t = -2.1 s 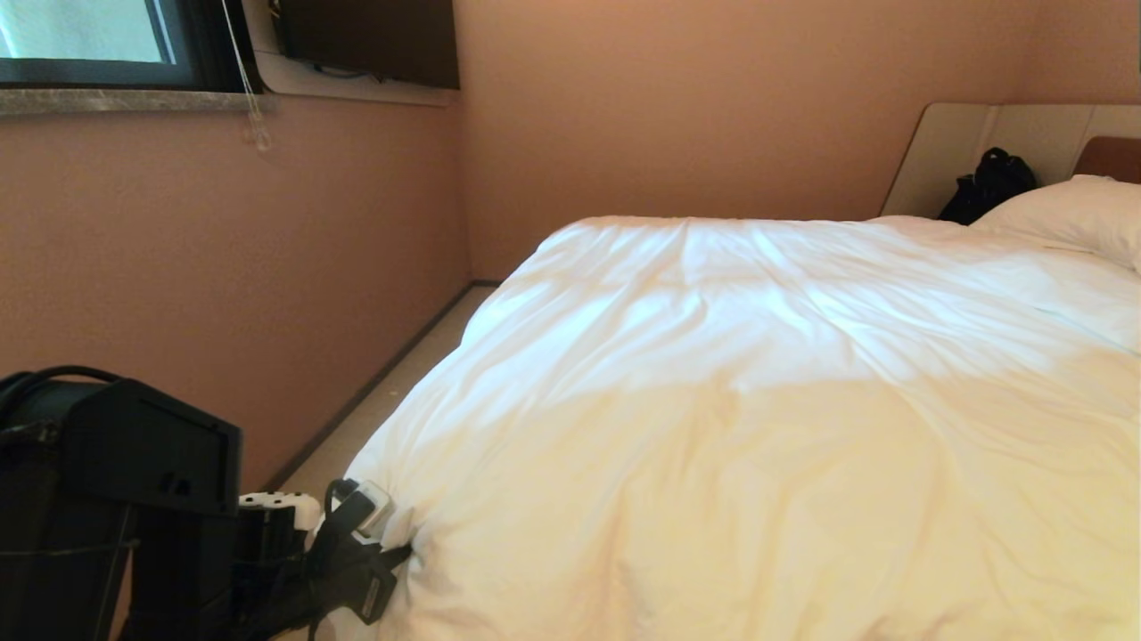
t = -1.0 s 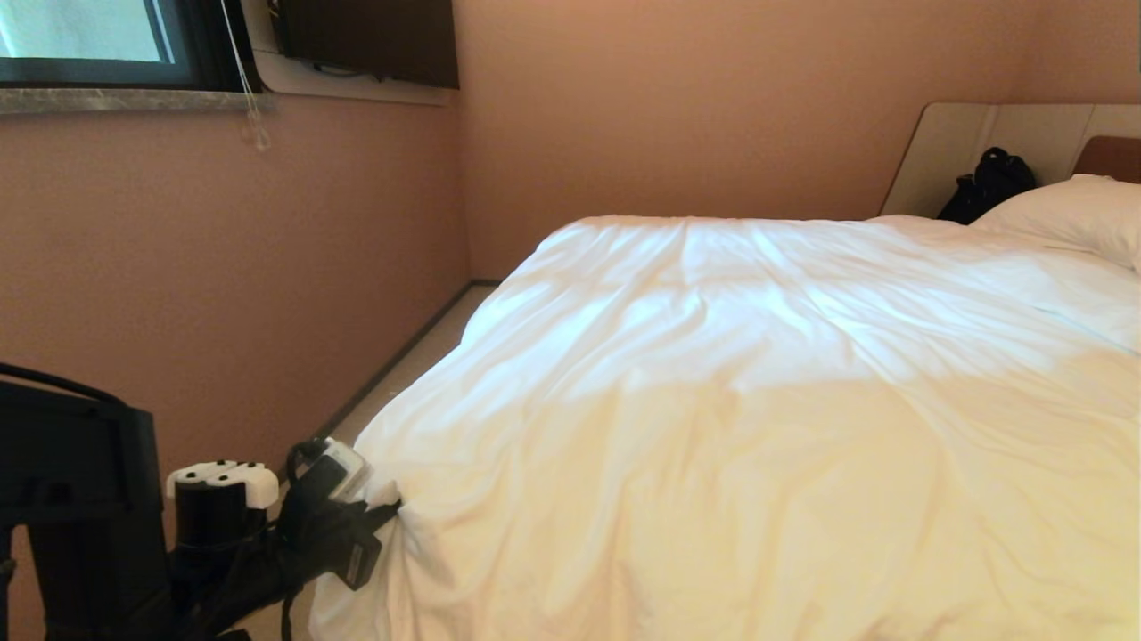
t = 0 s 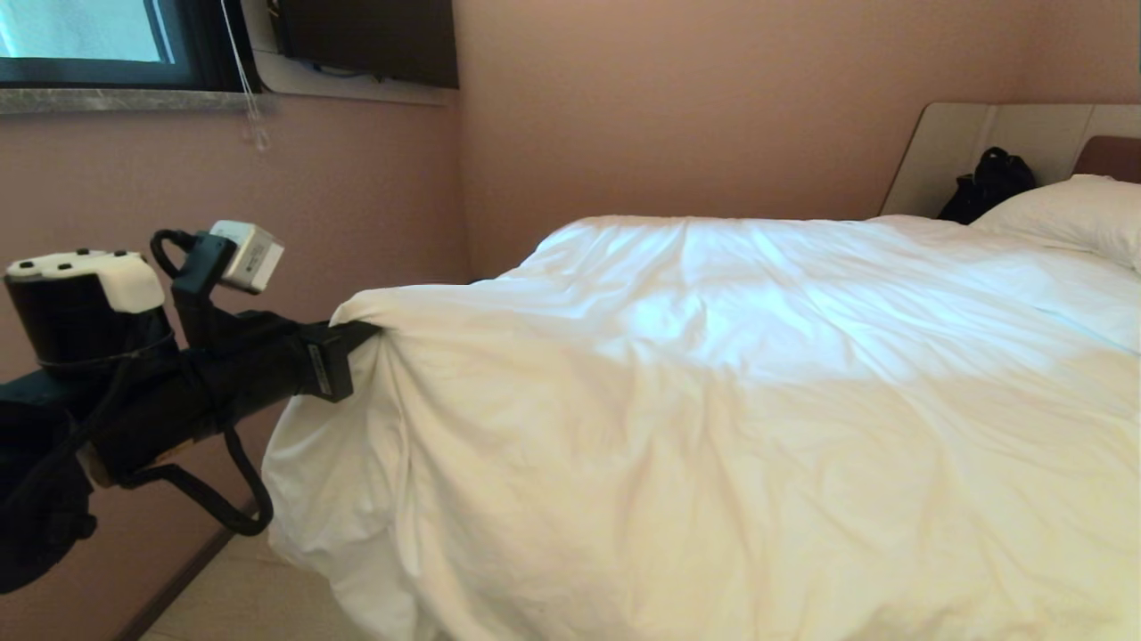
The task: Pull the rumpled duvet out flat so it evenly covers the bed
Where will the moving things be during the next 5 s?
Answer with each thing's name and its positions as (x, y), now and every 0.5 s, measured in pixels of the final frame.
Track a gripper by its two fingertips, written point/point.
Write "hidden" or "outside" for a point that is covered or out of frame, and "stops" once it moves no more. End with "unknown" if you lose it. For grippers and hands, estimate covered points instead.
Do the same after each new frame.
white duvet: (745, 436) (742, 428) (754, 431) (766, 435) stops
robot's left gripper: (364, 316)/(368, 316) (397, 260)/(401, 261) (415, 182)/(419, 182) (481, 228)/(484, 228) (518, 318)/(521, 318) (507, 356)/(535, 361) (482, 374)/(535, 385) (433, 389)/(504, 407) (360, 499)/(440, 529) (351, 531)/(426, 568) (349, 541)/(420, 587)

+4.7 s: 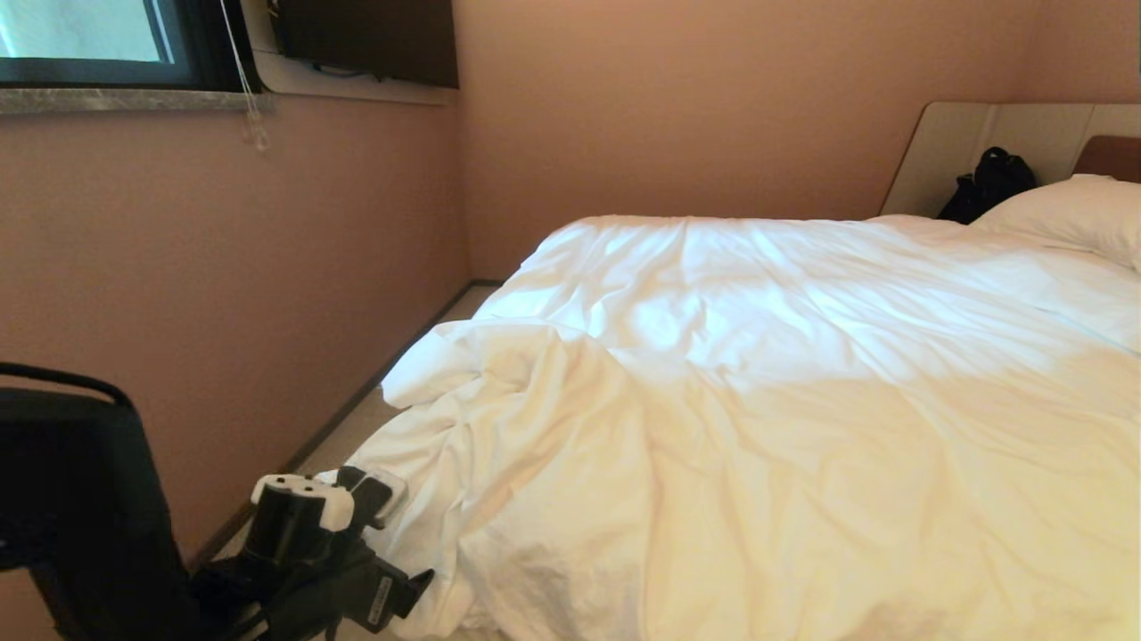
white duvet: (774, 440) (774, 440) (774, 440) (774, 440) (772, 440) (771, 440) (762, 442) (744, 446) (715, 453) (704, 458) (697, 461)
robot's left gripper: (354, 533)/(426, 572) (345, 559)/(415, 606) (367, 537)/(434, 579) (373, 539)/(425, 570) (391, 553)/(393, 554) (362, 544)/(364, 546) (285, 477)/(287, 478) (229, 433)/(232, 434) (122, 475)/(126, 476) (75, 532)/(80, 532) outside

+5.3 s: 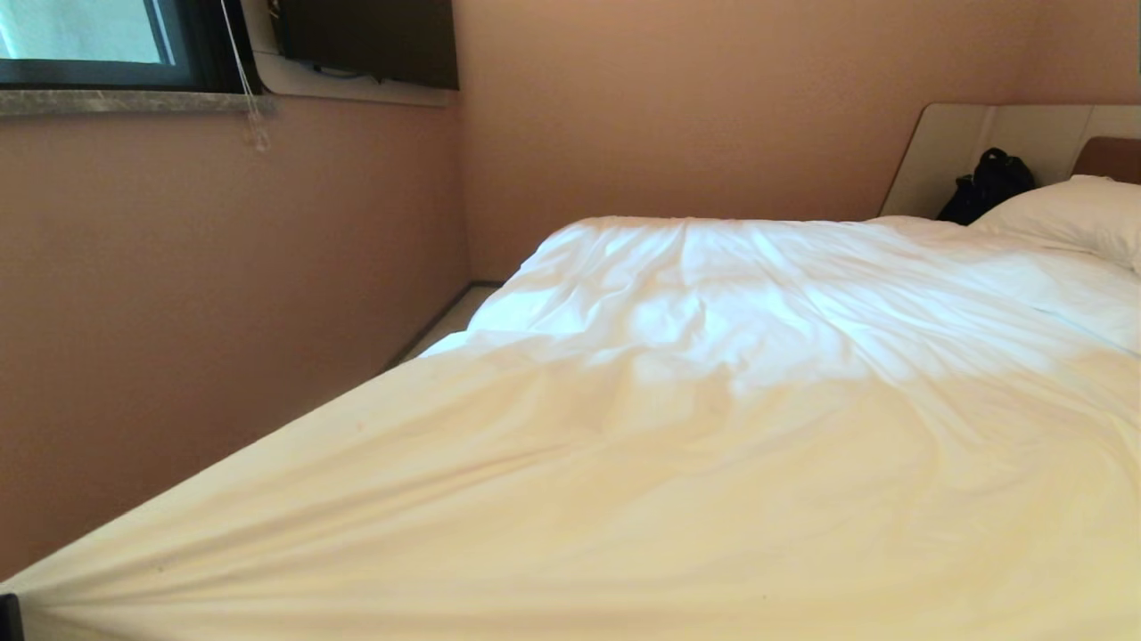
white duvet: (692, 463) (706, 460) (720, 458) (731, 456) (734, 456) (743, 454) (752, 451) stops
robot's left gripper: outside outside outside outside outside outside outside outside/(67, 636) (60, 591)/(83, 588) (177, 393)/(179, 392) (354, 324)/(356, 324)

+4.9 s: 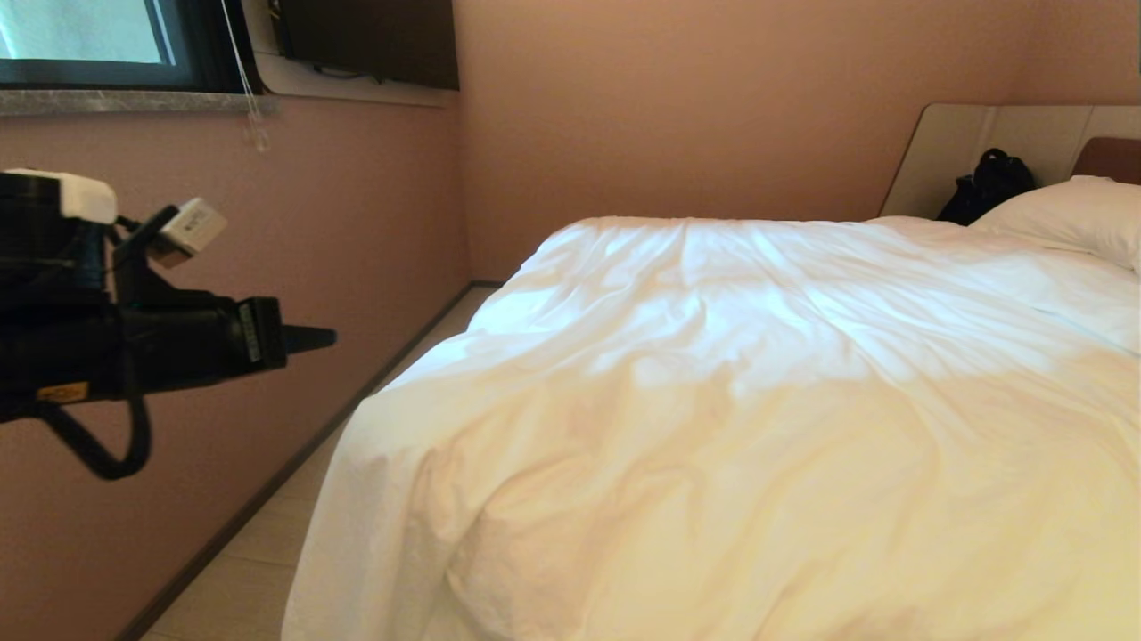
robot's left gripper: (323, 337)/(325, 336) (406, 315)/(407, 314) (488, 335)/(490, 335) (517, 363)/(519, 363) (489, 436)/(491, 436) (439, 486)/(441, 487) (381, 541)/(383, 542) (308, 565)/(310, 566) (200, 598)/(203, 599) (57, 639)/(61, 639) outside

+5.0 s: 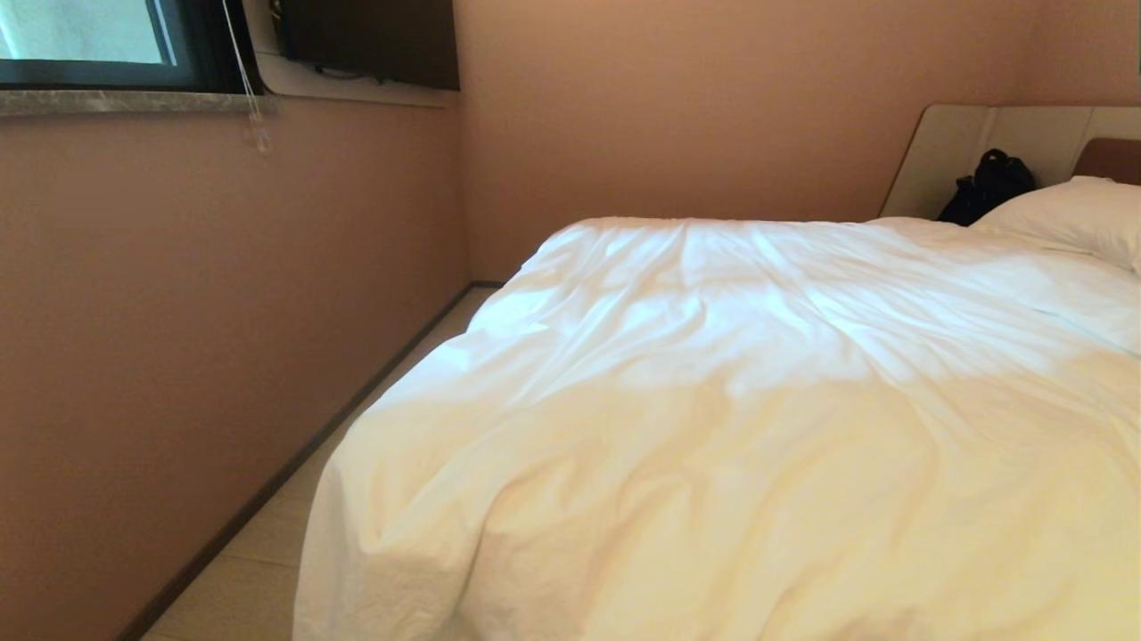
white duvet: (761, 450) (761, 450) (761, 450) (761, 450) (761, 450) (761, 450) (779, 449) (822, 445) (866, 441) (899, 438) (929, 435)

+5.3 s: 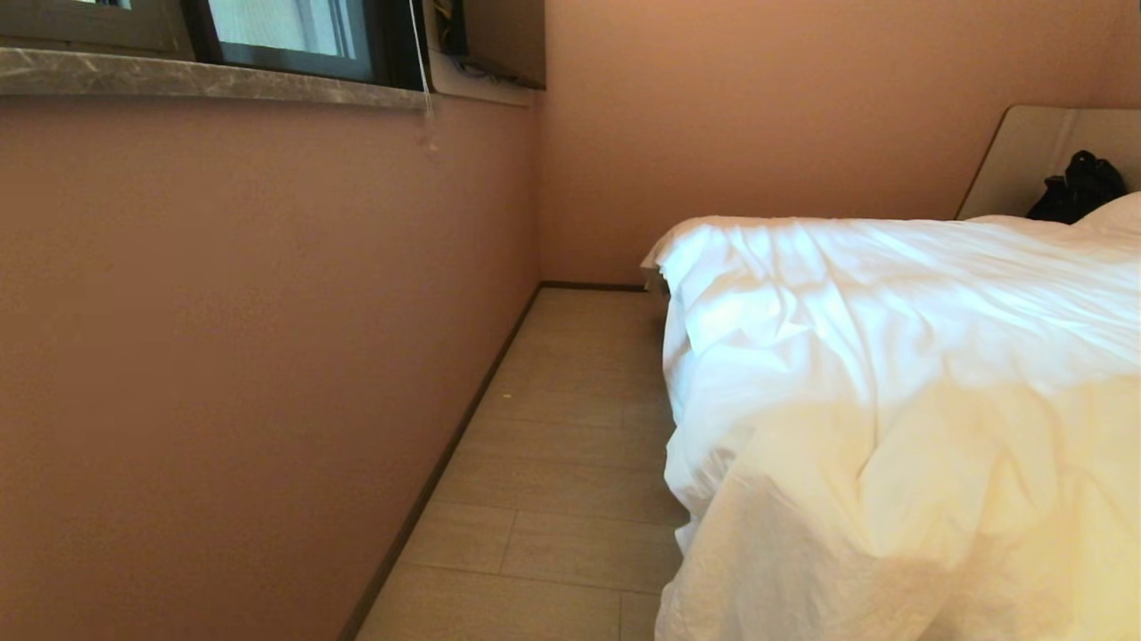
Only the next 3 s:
white duvet: (949, 433) (947, 430) (940, 415) (931, 394) (926, 384) stops

